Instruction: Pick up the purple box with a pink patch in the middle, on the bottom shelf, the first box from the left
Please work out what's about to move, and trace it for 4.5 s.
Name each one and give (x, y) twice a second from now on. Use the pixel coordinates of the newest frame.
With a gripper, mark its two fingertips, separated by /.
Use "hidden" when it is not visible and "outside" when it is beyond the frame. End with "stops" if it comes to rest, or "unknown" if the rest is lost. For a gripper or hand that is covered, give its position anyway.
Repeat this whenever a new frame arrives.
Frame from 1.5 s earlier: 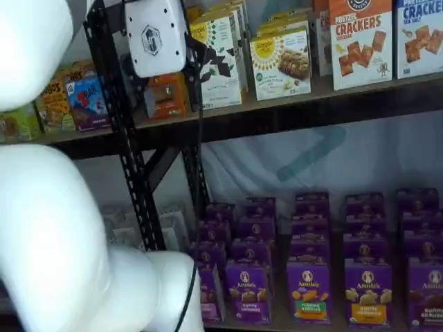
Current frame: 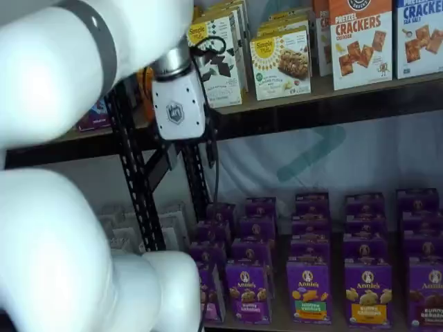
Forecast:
gripper: (175, 164)/(210, 161) (181, 184)/(214, 184) (183, 206)/(214, 207) (184, 238)/(214, 240) (187, 262)/(216, 263) (188, 274)/(216, 276) (185, 275)/(212, 276) (189, 275)/(214, 276) (193, 271)/(217, 272) (194, 265)/(217, 267)

